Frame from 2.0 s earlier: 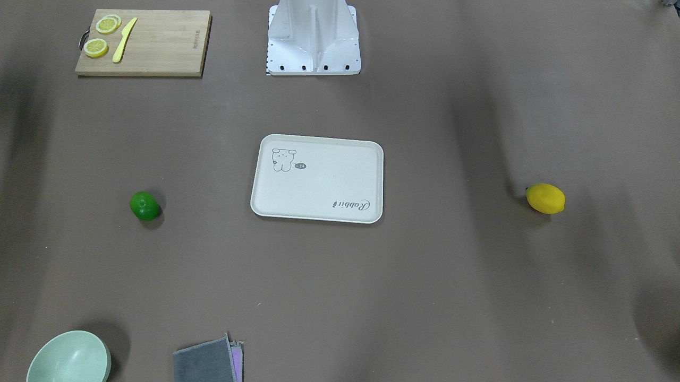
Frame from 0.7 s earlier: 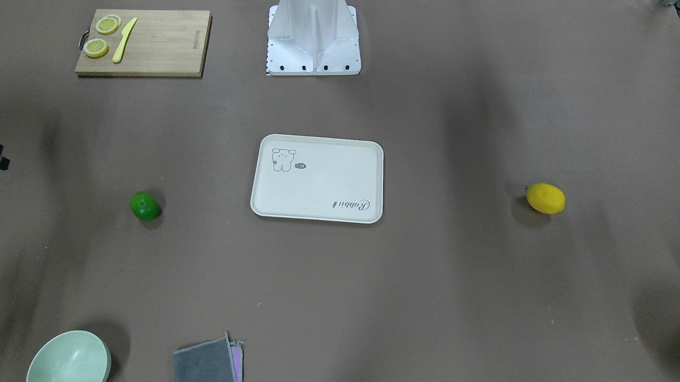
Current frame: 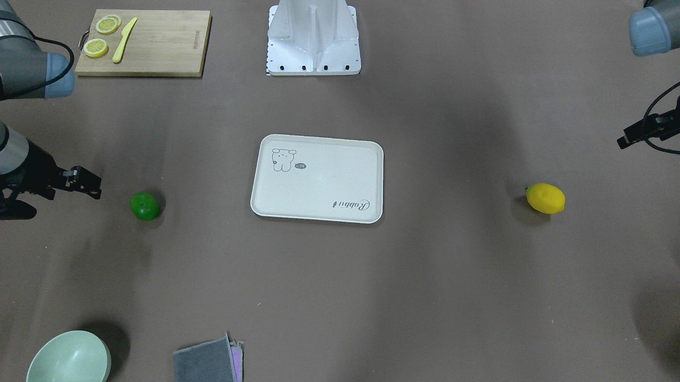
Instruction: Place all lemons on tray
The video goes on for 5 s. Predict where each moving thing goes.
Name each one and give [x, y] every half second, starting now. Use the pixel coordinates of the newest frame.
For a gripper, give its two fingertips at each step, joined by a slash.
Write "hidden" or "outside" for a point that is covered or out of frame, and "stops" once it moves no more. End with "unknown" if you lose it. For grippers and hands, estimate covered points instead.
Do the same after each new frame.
green lime: [144, 206] [144, 206] [144, 206] [144, 206] [154, 202] [174, 193] [215, 176] [246, 166] [271, 159] [277, 170] [274, 170]
yellow lemon: [545, 198] [545, 198] [545, 198] [545, 198] [545, 198] [545, 198] [545, 198] [533, 192] [517, 186] [492, 181] [441, 169]
robot's left gripper: [660, 137]/[623, 144] [614, 162]/[578, 171] [587, 186]/[555, 197] [578, 196]/[551, 214] [574, 195]/[551, 216] [567, 189]/[548, 211] [550, 189]/[537, 205] [541, 185]/[527, 200] [523, 180]/[502, 192] [484, 171]/[458, 178] [437, 161]/[409, 165]
robot's right gripper: [96, 195]/[52, 195] [135, 209]/[96, 210] [159, 208]/[121, 209] [163, 206]/[129, 208] [159, 206]/[135, 208] [191, 193]/[166, 196] [238, 173]/[213, 177] [271, 159]/[247, 164] [284, 158]/[261, 165] [284, 160]/[251, 171] [238, 158]/[200, 173]

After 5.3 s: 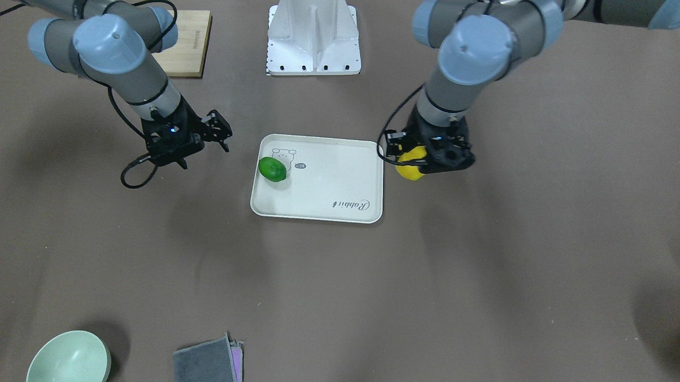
yellow lemon: [412, 162] [351, 156] [339, 162] [331, 168] [324, 173] stops
robot's left gripper: [399, 150]/[370, 152] [362, 153]/[336, 153] [341, 172]/[316, 172] [338, 171]/[310, 171] [356, 161]/[319, 162] [443, 167]/[404, 165] [548, 161]/[506, 158] [630, 153]/[589, 149] outside/[643, 132] outside/[675, 120] outside
robot's right gripper: [209, 143]/[170, 158] [141, 132]/[98, 148] [80, 135]/[33, 150] outside outside outside outside outside outside outside outside

